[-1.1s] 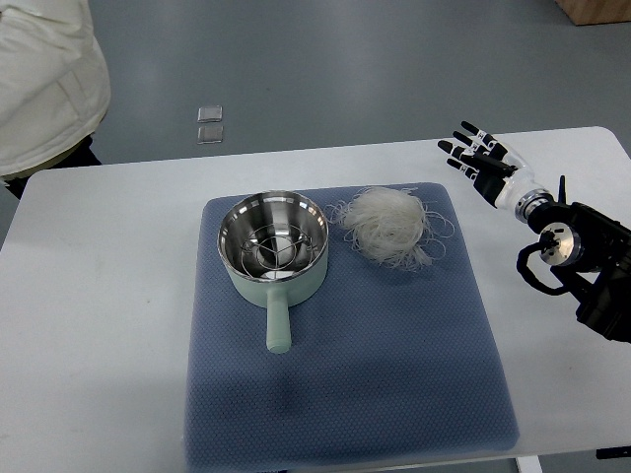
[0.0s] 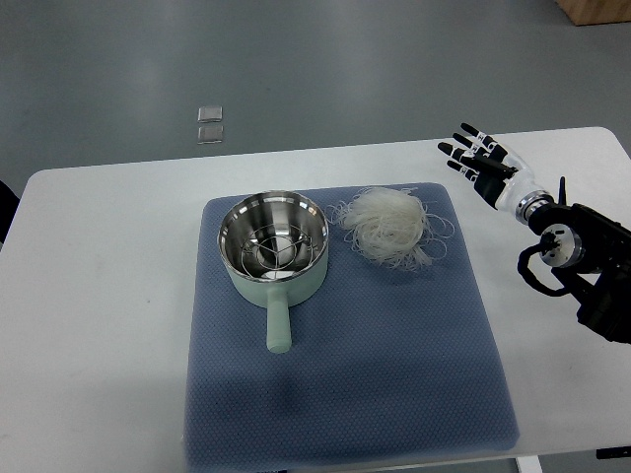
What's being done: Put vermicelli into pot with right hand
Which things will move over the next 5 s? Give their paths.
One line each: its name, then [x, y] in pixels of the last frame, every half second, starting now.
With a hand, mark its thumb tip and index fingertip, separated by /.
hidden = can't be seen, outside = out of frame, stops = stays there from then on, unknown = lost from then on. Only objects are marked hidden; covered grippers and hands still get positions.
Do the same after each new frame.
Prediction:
white vermicelli bundle: [388, 227] [388, 227] [388, 227] [388, 227] [389, 227] [387, 224] [360, 174] [282, 141] [282, 224] [280, 230] [278, 230]
right robot hand: [452, 154]/[462, 125] [451, 156]/[461, 127] [449, 158]/[460, 128] [402, 182]/[396, 126] [399, 229]/[357, 180] [402, 230]/[372, 189] [366, 159]/[349, 124] [287, 119]/[262, 76] [288, 193]/[232, 137] [353, 162]/[323, 116] [422, 124]/[421, 89]

